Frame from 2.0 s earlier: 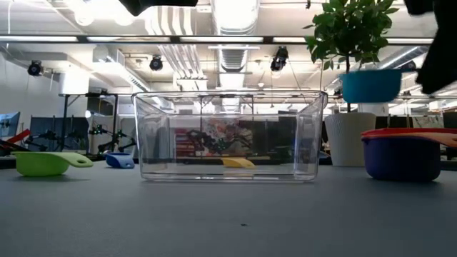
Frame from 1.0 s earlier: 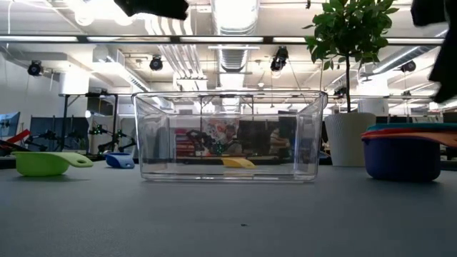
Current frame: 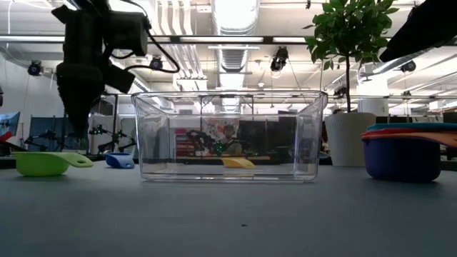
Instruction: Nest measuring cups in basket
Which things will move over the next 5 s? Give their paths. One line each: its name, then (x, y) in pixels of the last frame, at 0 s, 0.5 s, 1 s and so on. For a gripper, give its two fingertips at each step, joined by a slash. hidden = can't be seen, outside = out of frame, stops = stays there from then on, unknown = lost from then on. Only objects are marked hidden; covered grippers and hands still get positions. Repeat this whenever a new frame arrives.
green measuring cup: (47, 163) (47, 163) (76, 162) (104, 114) (139, 85) (175, 71) (212, 66) (242, 62) (243, 64) (244, 65) (246, 67)
clear plastic bin: (229, 136) (229, 136) (229, 136) (229, 136) (257, 135) (268, 135) stops
robot's left gripper: (80, 134)/(79, 134) (57, 155)/(54, 157) (71, 154)/(71, 154) (104, 109)/(104, 109) (134, 77)/(134, 77) (170, 71)/(170, 71) (208, 70)/(208, 70) (230, 64)/(230, 64) (234, 64)/(234, 64) (231, 66)/(231, 66) (233, 70)/(233, 70)
robot's right gripper: (390, 48)/(384, 58) (387, 48)/(381, 56) (387, 47)/(381, 56) (387, 47)/(381, 56) (369, 41)/(367, 48) (328, 32)/(330, 38) (304, 32)/(308, 33) (280, 45)/(289, 42) (256, 64)/(268, 52) (261, 62)/(274, 52) (263, 61)/(271, 56)

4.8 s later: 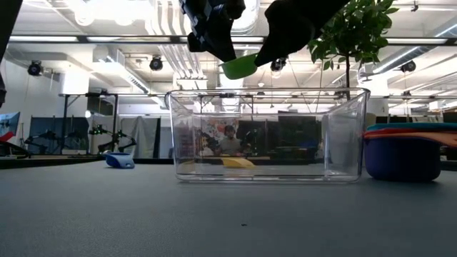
green measuring cup: (244, 66) (249, 70) (261, 74) (325, 63) (383, 86) (390, 104) (397, 122) (401, 133) stops
blue measuring spoon: (119, 160) (119, 160) (119, 160) (119, 160) (119, 160) (119, 160) (119, 160) (119, 159) (120, 157) (120, 155) (166, 98)
robot's left gripper: (233, 66)/(233, 66) (233, 70)/(233, 70) (229, 70)/(231, 67) (214, 62)/(219, 58) (185, 69)/(190, 63) (183, 77)/(189, 73) (175, 91)/(180, 88) (142, 127)/(149, 127) (127, 157)/(135, 159) (130, 162)/(131, 162) (188, 82)/(189, 82)
robot's right gripper: (261, 62)/(272, 55) (267, 64)/(272, 60) (279, 64)/(284, 61) (347, 54)/(351, 56) (416, 73)/(417, 79) (441, 105)/(442, 107) (443, 93)/(440, 99) (414, 71)/(413, 79) (413, 72)/(412, 79) (413, 74)/(411, 80) (370, 42)/(375, 49)

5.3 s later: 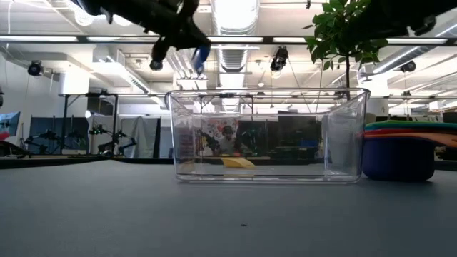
blue measuring spoon: (201, 56) (226, 50) (251, 45) (271, 41) (270, 42) (271, 40) (278, 37) (309, 42) (355, 53) (392, 74) (404, 99)
robot's left gripper: (211, 44)/(211, 44) (249, 30)/(249, 30) (275, 22)/(275, 22) (276, 20)/(276, 20) (276, 21)/(276, 21) (274, 19)/(274, 19) (273, 20)/(274, 18) (270, 22)/(277, 4) (262, 13)/outside (263, 17)/(269, 0) (263, 18)/(270, 1)
robot's right gripper: (343, 36)/(354, 38) (333, 18)/(346, 20) (321, 38)/(331, 35) (289, 31)/(293, 31) (281, 29)/(288, 34) (268, 40)/(275, 40) (280, 40)/(280, 40) (314, 40)/(314, 40) (384, 43)/(384, 44) (445, 55)/(445, 55) outside

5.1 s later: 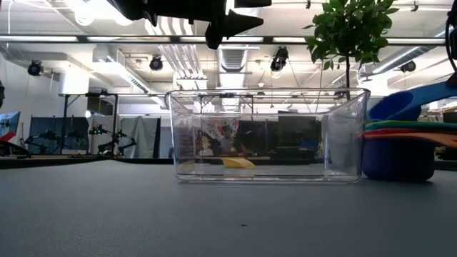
blue measuring spoon: (407, 104) (410, 118) (408, 124) stops
yellow measuring spoon: (237, 163) (237, 163) (237, 163) (237, 163) (237, 163) (237, 163) (228, 156) (261, 83) (290, 41) (300, 35) (299, 38)
robot's left gripper: (263, 19)/(270, 2) (263, 22)/(270, 5) (240, 72)/(248, 63) (220, 125)/(230, 122) (221, 153)/(231, 152) (217, 161)/(227, 161) (223, 153)/(223, 153) (251, 82)/(251, 82) (283, 37)/(284, 37) stops
robot's right gripper: outside outside (439, 18)/(429, 42) (423, 36)/(417, 53) (424, 38)/(417, 54) (424, 45)/(417, 60) (424, 45)/(417, 60) (402, 25)/(399, 42) (372, 7)/(375, 20) (336, 22)/(343, 33) (307, 27)/(312, 37)

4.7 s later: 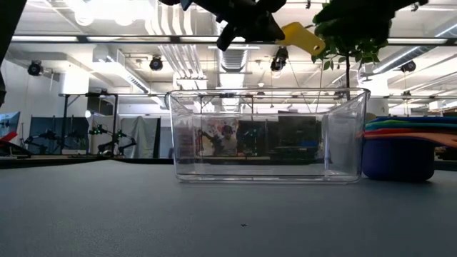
yellow measuring spoon: (300, 37) (299, 39) (302, 42) (327, 48) (382, 56) (410, 83) (412, 90) (418, 102) (417, 118) stops
robot's left gripper: (281, 37)/(281, 37) (282, 36)/(282, 36) (283, 37)/(284, 36) (260, 35)/(266, 31) (240, 29)/(245, 22) (240, 25)/(246, 16) (244, 32)/(250, 23) (250, 33)/(255, 24) (249, 33)/(255, 24) (251, 33)/(256, 24) (252, 31)/(258, 22)
robot's right gripper: (319, 18)/(324, 29) (303, 33)/(308, 43) (304, 37)/(304, 37) (331, 42)/(331, 42) (400, 43)/(400, 43) (451, 71)/(451, 71) (452, 78)/(452, 78) (441, 78)/(443, 87) (441, 31)/(438, 55) (444, 67)/(444, 76) (444, 67)/(443, 83)

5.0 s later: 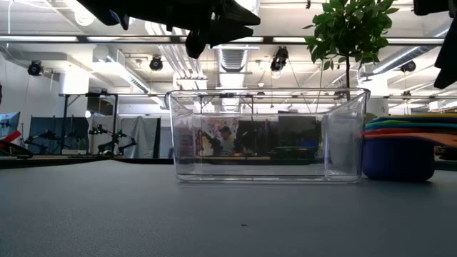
teal measuring cup: (401, 138) (401, 138) (401, 138) (402, 137) (404, 134) (401, 135) (400, 132) (402, 130) stops
green measuring cup: (401, 133) (401, 133) (401, 133) (402, 132) (406, 130) (404, 130) (403, 127) (405, 125) stops
dark purple measuring cup: (398, 158) (398, 158) (398, 158) (397, 157) (392, 154) (391, 155) (391, 154) (394, 151) (397, 148) stops
red measuring cup: (401, 143) (401, 143) (401, 143) (401, 143) (400, 140) (398, 141) (398, 138) (400, 136) stops
robot's right gripper: (444, 67)/(443, 83) (432, 97)/(441, 110) (432, 101)/(440, 122) (419, 104)/(431, 133) (417, 108)/(433, 138) (401, 105)/(420, 134) (389, 114)/(405, 136) (394, 82)/(400, 101) (433, 83)/(434, 99) outside (448, 124)/(443, 140)

